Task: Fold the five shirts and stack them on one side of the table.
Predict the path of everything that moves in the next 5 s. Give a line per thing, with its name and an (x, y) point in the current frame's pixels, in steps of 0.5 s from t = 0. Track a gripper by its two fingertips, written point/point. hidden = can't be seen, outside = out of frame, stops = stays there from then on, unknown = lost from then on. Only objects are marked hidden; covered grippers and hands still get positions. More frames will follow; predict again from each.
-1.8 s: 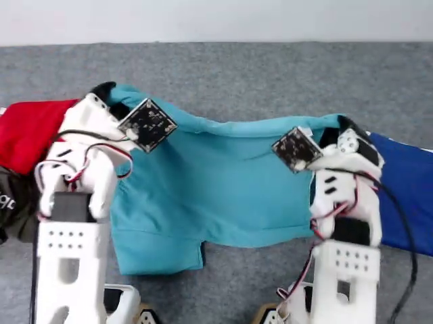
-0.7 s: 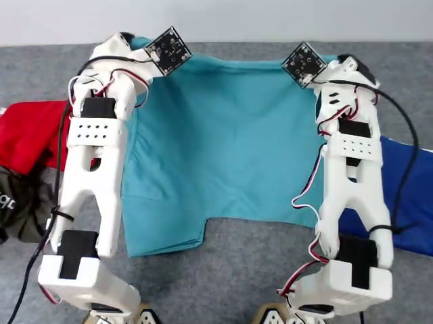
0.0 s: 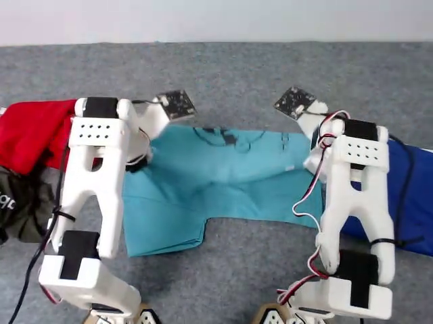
teal printed T-shirt: (216, 180) (216, 186) (216, 186) (218, 188) (218, 188) (217, 188) (215, 187) stops
left gripper: (137, 170)/(143, 168) (148, 215)/(154, 213) (141, 221)/(147, 218) (142, 236)/(149, 233) (138, 223)/(142, 206) (131, 191)/(136, 182) (129, 178)/(134, 172) (127, 167)/(132, 162) (84, 161)/(90, 156) outside outside
right gripper: (325, 171)/(320, 169) (320, 196)/(315, 191) (319, 198)/(315, 194) (326, 190)/(320, 185) (330, 188)/(324, 178) (330, 185)/(324, 176) (329, 183)/(324, 174) (329, 182)/(324, 173) (296, 185)/(292, 177) (222, 213)/(217, 207) (168, 251)/(161, 243)

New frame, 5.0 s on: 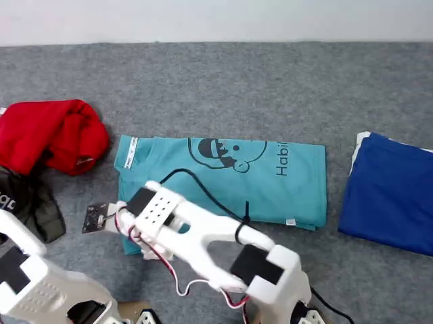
teal printed T-shirt: (212, 186) (212, 186) (212, 188) (216, 184) (221, 180) stops
right gripper: (168, 251)/(161, 243) (164, 252)/(156, 238) (159, 238)/(154, 234) (158, 201)/(154, 197) (175, 175)/(171, 171) (177, 178)/(176, 167) (208, 177)/(204, 165) (199, 157)/(193, 148) (186, 161)/(181, 154) (185, 157)/(181, 151) (190, 141)/(185, 137)

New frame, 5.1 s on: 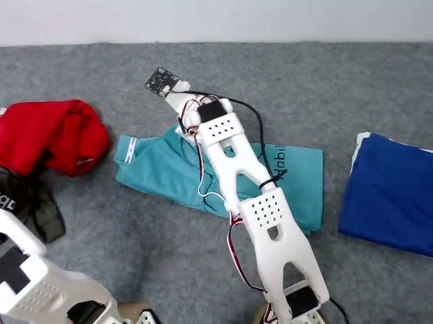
right gripper: (191, 138)/(186, 134) (185, 150)/(181, 145) (216, 165)/(212, 156) (201, 170)/(196, 162) (187, 173)/(181, 166) (180, 169)/(175, 163) (171, 176)/(166, 170) (163, 187)/(158, 182) (171, 174)/(167, 169) (188, 162)/(184, 157) (192, 171)/(188, 165)

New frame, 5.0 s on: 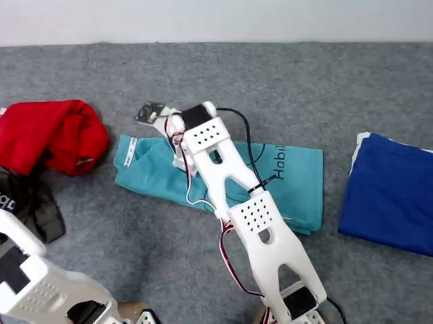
right gripper: (192, 171)/(188, 165) (173, 194)/(168, 187) (177, 196)/(171, 190) (158, 194)/(153, 188) (155, 189)/(151, 184) (167, 183)/(162, 178) (190, 175)/(186, 169) (231, 172)/(225, 164) (283, 191)/(285, 173) (304, 197)/(302, 178) (309, 191)/(308, 184)

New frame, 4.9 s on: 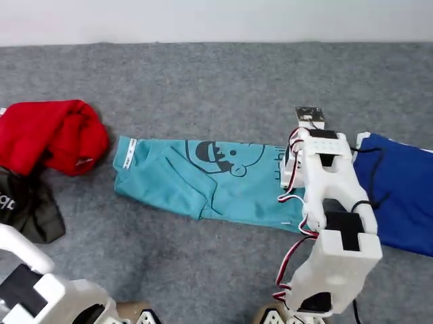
teal printed T-shirt: (221, 181) (234, 186) (229, 187) (203, 182) (194, 180) (194, 180) (194, 179) (194, 179) (193, 179) stops
right gripper: (307, 191)/(306, 184) (316, 191)/(313, 185) (283, 188)/(278, 183) (209, 177)/(205, 172) (184, 164)/(180, 158) (185, 164)/(179, 156) (190, 191)/(183, 180) (190, 182)/(184, 174) (186, 172)/(180, 166) (166, 160)/(161, 155) (159, 164)/(154, 160)

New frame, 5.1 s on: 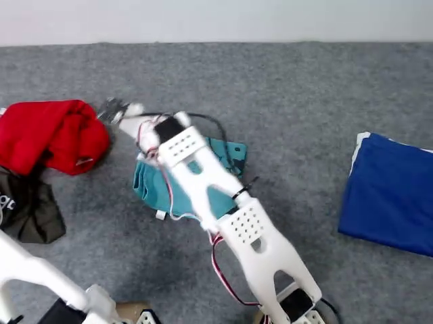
teal printed T-shirt: (190, 178) (189, 177) (189, 176) (189, 176) (189, 176) (189, 176) (190, 176) (211, 178) (237, 173) (246, 169) (246, 169)
right gripper: (158, 166)/(154, 161) (156, 167)/(151, 162) (137, 200)/(132, 194) (162, 184)/(157, 178) (185, 175)/(178, 167) (194, 191)/(188, 177) (203, 206)/(197, 186) (245, 201)/(242, 180) (286, 176)/(283, 163) (292, 156)/(288, 147) (277, 175)/(275, 159)

